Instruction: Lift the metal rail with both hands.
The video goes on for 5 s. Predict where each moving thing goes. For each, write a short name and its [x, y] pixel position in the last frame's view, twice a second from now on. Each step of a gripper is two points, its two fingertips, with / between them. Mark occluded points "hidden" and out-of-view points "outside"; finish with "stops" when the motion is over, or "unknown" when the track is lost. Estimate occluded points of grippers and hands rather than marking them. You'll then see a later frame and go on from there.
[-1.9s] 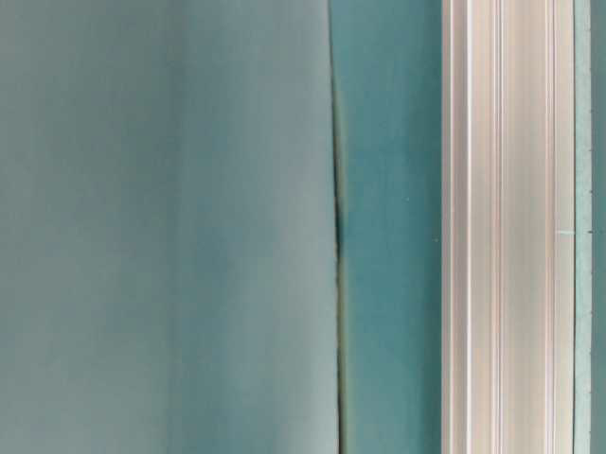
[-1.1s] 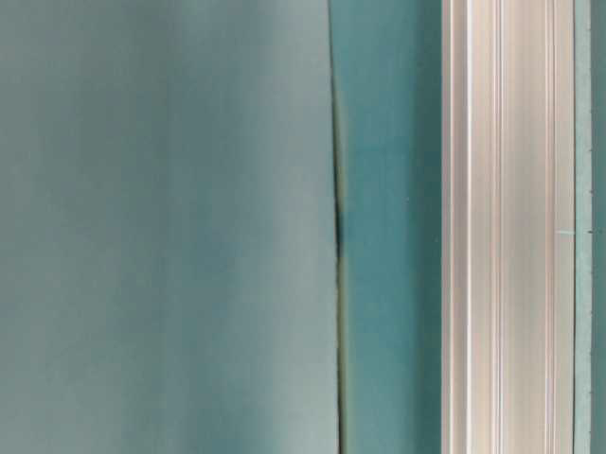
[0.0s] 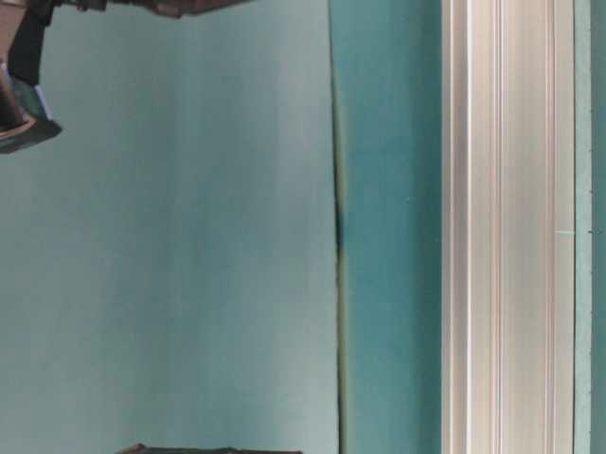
silver metal rail: [508, 231] [508, 231] [508, 231] [508, 231] [508, 231] [508, 231] [508, 231] [454, 227] [348, 226] [210, 228] [123, 226]
left gripper: [302, 452]/[284, 452] [330, 442]/[312, 439] [381, 439]/[360, 438] [470, 443]/[437, 430] [560, 447]/[514, 422] [579, 452]/[530, 433] [573, 452]/[544, 441] [505, 452]/[483, 443] [391, 452]/[371, 447] [258, 452]/[242, 452] [173, 452]/[160, 451]
right gripper: outside [369, 0]/[345, 19] [392, 19]/[377, 23] [476, 10]/[446, 26] [560, 2]/[516, 30] [579, 0]/[530, 27] [569, 3]/[539, 22] [514, 2]/[491, 17] [407, 0]/[388, 10] [265, 0]/[252, 6] [180, 0]/[169, 7]

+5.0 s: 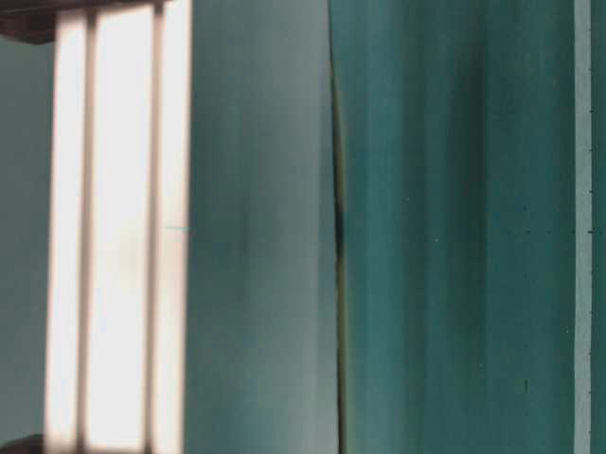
silver metal rail: [118, 226] [5, 222] hidden hidden [10, 225] [138, 231] [265, 236] [378, 240] [434, 238] [490, 236] [503, 232]
left gripper: [169, 452]/[156, 451] outside outside outside [50, 448]/[33, 444] [182, 448]/[164, 442] [313, 447]/[295, 440] [429, 447]/[410, 439] [488, 447]/[467, 439] [547, 448]/[524, 440] [562, 444]/[537, 436]
right gripper: [176, 0]/[165, 7] outside outside outside [32, 5]/[17, 10] [169, 18]/[153, 24] [306, 30]/[289, 38] [426, 38]/[408, 48] [484, 29]/[464, 41] [542, 21]/[519, 35] [554, 17]/[531, 32]

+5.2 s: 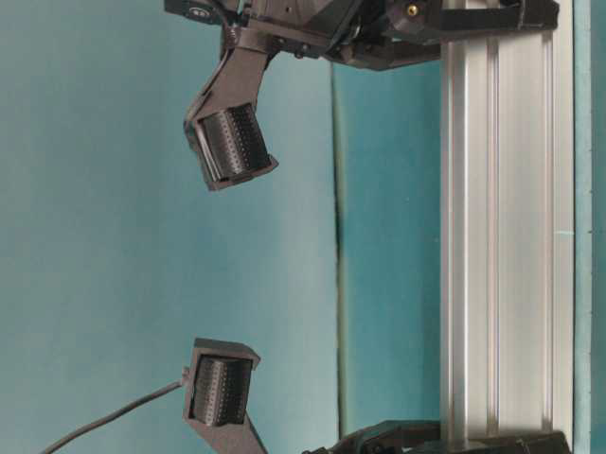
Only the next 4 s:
left gripper: [568, 443]/[543, 435] [568, 442]/[543, 435] [573, 445]/[539, 435] [520, 449]/[477, 436] [362, 446]/[333, 438] [205, 442]/[189, 440] [138, 446]/[128, 445] outside outside
right gripper: [559, 15]/[535, 30] [559, 15]/[535, 30] [570, 11]/[534, 34] [528, 8]/[479, 37] [374, 17]/[343, 30] [221, 26]/[206, 22] [143, 20]/[134, 16] outside outside

